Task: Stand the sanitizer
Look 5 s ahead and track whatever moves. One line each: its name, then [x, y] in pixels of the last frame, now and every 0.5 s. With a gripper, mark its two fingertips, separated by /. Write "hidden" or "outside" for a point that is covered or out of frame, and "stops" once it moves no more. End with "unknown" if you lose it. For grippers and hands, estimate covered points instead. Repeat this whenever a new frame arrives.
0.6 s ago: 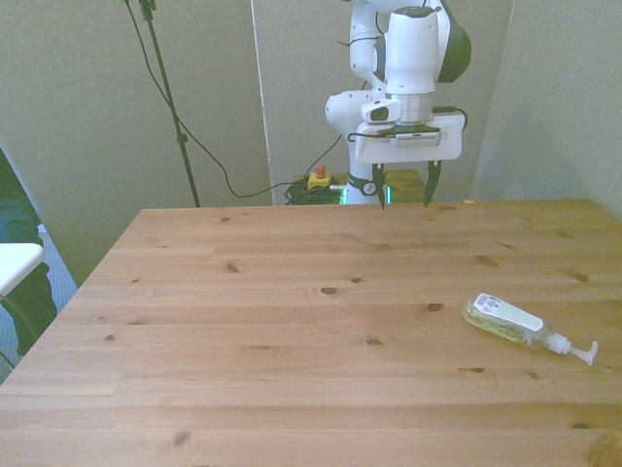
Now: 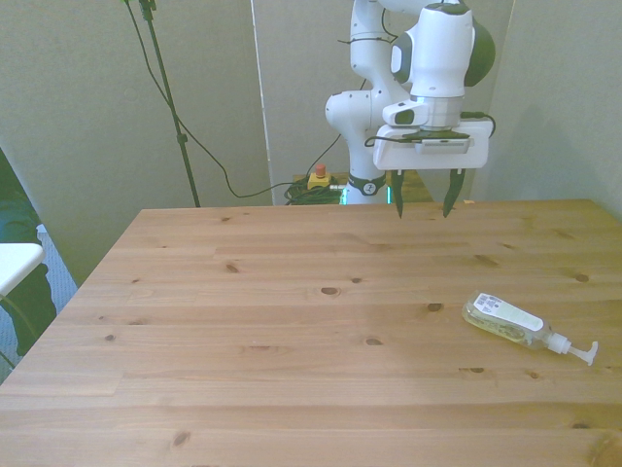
clear sanitizer pump bottle: [517, 324] [517, 324] [517, 324] [517, 324] [517, 324] [516, 325] [517, 327] [507, 327] [455, 315] [402, 309] [395, 321]
robot gripper: [400, 218]/[445, 217] [445, 259]/[491, 257] [490, 300]/[536, 298] [528, 338]/[573, 334] [527, 350]/[569, 342] [528, 356]/[559, 344] [528, 358]/[553, 349] [510, 351]/[537, 350] [443, 319]/[469, 328] [385, 291]/[407, 305] [378, 302]/[398, 315]

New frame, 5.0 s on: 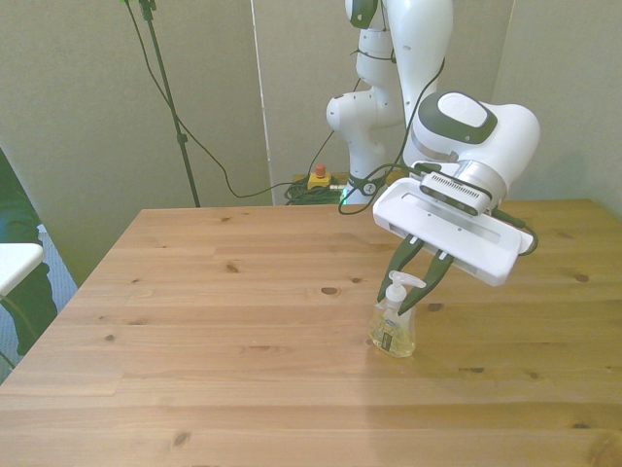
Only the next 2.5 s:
clear sanitizer pump bottle: [395, 321] [400, 320] [405, 318] stops
robot gripper: [378, 302]/[398, 315] [385, 301]/[405, 314] [392, 300]/[412, 312] [385, 297]/[425, 319] [406, 292]/[460, 313] [441, 280]/[496, 290]

